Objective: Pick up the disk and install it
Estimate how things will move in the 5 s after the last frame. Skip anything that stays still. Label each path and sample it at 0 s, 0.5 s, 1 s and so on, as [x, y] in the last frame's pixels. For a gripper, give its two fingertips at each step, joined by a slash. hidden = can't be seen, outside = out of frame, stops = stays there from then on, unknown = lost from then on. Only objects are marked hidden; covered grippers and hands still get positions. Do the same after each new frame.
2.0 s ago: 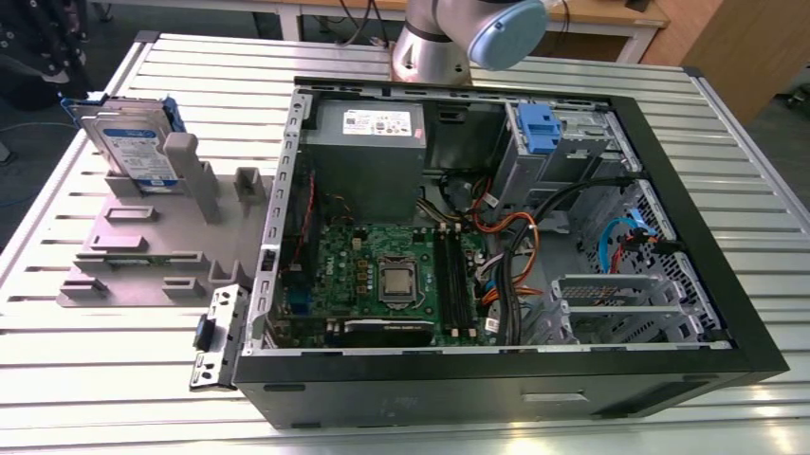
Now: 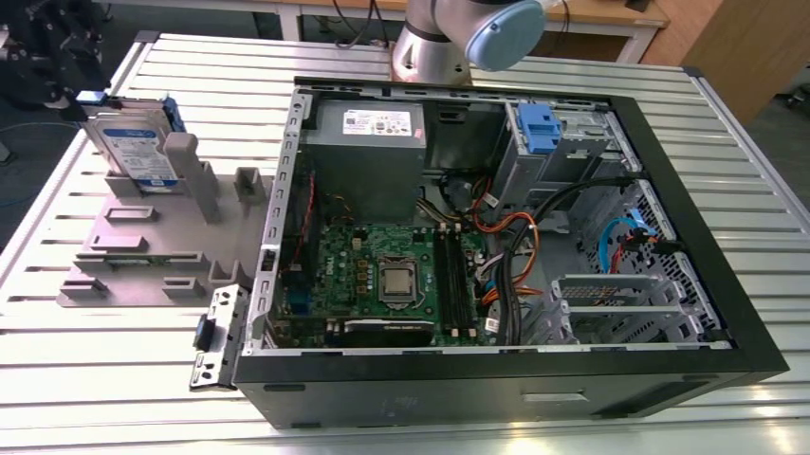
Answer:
gripper: [102, 90]/[80, 122] [101, 90]/[80, 122] [102, 92]/[82, 125] [103, 98]/[86, 125] [104, 102]/[90, 126] [105, 105]/[92, 129] [107, 109]/[95, 133] [108, 111]/[95, 134] stops

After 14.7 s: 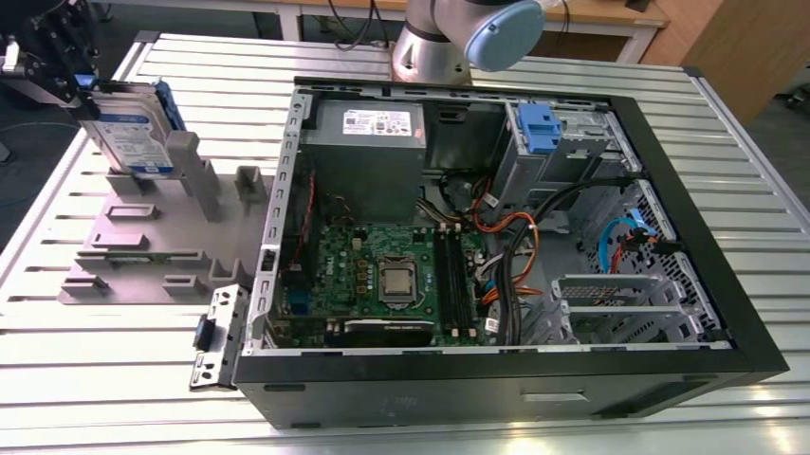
gripper: [100, 104]/[91, 120] [98, 102]/[89, 118] [97, 100]/[88, 116] [96, 98]/[87, 115] [96, 98]/[86, 114] [95, 97]/[86, 113] [95, 97]/[86, 113] [95, 97]/[86, 113] [93, 93]/[84, 109] stops

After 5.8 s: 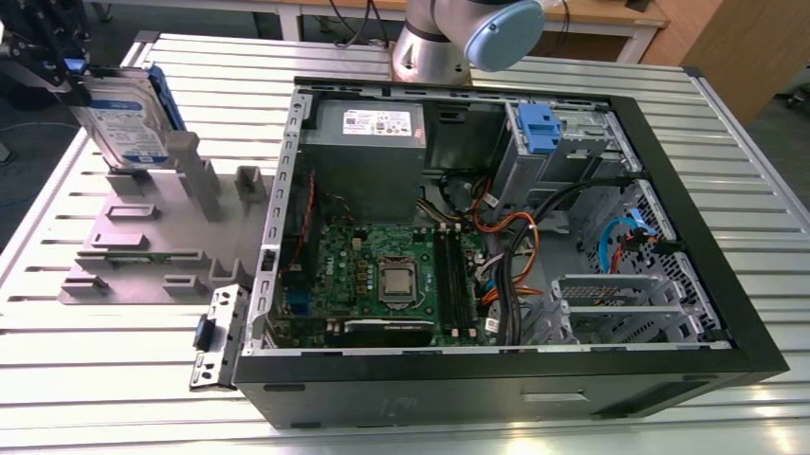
hard disk in blue caddy: [128, 119] [125, 114] [122, 109] [120, 106] [120, 106] [119, 105] [117, 101] [116, 98] stops
gripper: [91, 89]/[81, 105] [90, 89]/[81, 105] [83, 77]/[73, 93] [83, 76]/[73, 92] [82, 75]/[72, 92] [82, 74]/[71, 90] [77, 67]/[67, 83] [76, 66]/[66, 82] [76, 64]/[65, 81] stops

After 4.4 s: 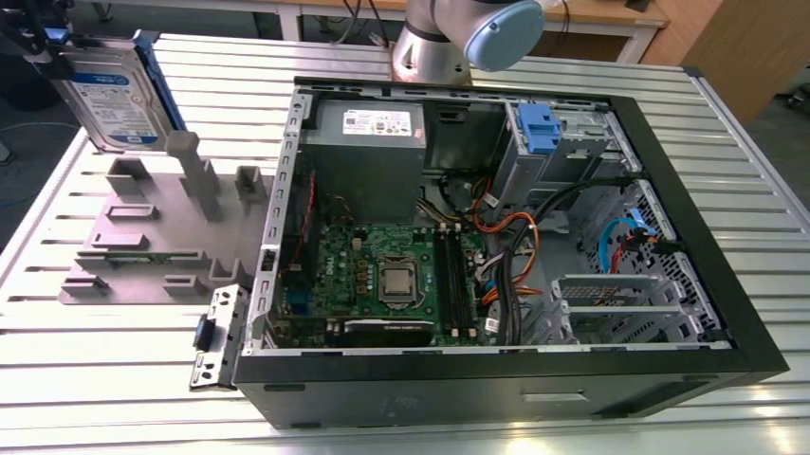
gripper: [74, 62]/[64, 79] [73, 59]/[62, 76] [72, 59]/[62, 76] [72, 58]/[61, 75] [70, 55]/[59, 71] [69, 53]/[57, 69] stops

